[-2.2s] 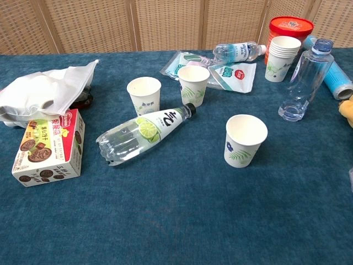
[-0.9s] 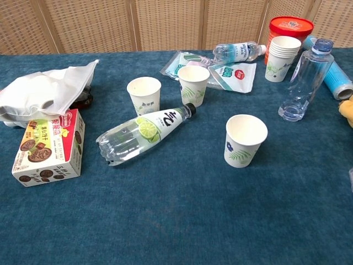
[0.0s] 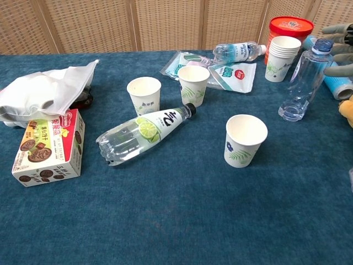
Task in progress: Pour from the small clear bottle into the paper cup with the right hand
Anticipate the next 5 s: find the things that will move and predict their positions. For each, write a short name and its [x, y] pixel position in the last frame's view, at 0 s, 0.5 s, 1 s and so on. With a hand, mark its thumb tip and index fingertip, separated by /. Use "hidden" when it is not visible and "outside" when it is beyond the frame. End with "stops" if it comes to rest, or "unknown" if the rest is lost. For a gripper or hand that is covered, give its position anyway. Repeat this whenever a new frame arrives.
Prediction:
small clear bottle with blue neck: [306, 81] [306, 81] [304, 81] [306, 81] [306, 81] [306, 81] [306, 81] [304, 81] [307, 82] [316, 76] [326, 65]
right robot hand: [324, 72]/[322, 30] [301, 83]/[299, 47] [296, 82]/[298, 45] [300, 75]/[301, 39] [303, 76]/[303, 42] [304, 79]/[305, 47] [293, 89]/[296, 59] [285, 88]/[283, 72] [282, 86]/[284, 77] [285, 83]/[292, 76] [291, 78]/[299, 70]

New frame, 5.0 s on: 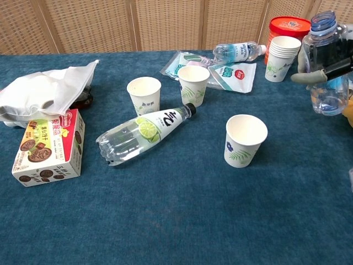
small clear bottle with blue neck: [326, 65] [318, 74] [312, 77] [306, 78] [295, 84] [293, 87] [295, 89] [296, 92] stops
right robot hand: [291, 78]/[299, 70] [283, 93]/[292, 84] [278, 97]/[286, 86] [275, 100]/[282, 85] [267, 108]/[272, 88] [268, 111]/[270, 90] [272, 112]/[269, 90] [274, 115]/[267, 91] [276, 116]/[266, 93] [276, 119]/[266, 96] [277, 116]/[265, 94]

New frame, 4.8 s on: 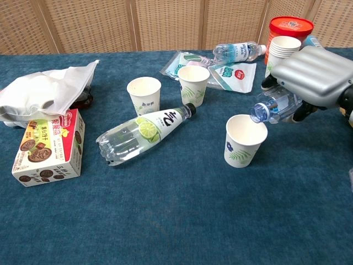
small clear bottle with blue neck: [294, 96] [296, 92] [296, 92] [295, 94] [293, 82] [283, 70] [273, 62] [269, 62] [266, 78] [270, 83] [272, 84]
right robot hand: [276, 118]/[265, 96] [279, 113]/[267, 92] [278, 114]/[267, 91] [274, 118]/[267, 94] [265, 106]/[269, 86] [252, 86]/[259, 75] [242, 71]/[250, 62] [240, 69]/[247, 61] [243, 70]/[247, 62] [248, 66]/[247, 55] [250, 53]/[244, 36]

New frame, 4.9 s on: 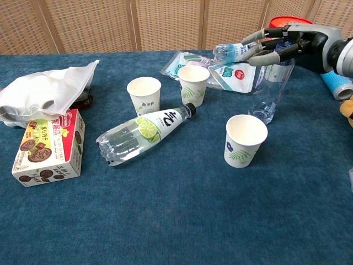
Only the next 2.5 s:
right robot hand: [248, 61]/[242, 42] [258, 21]/[249, 13] [304, 4]/[298, 1] outside outside outside

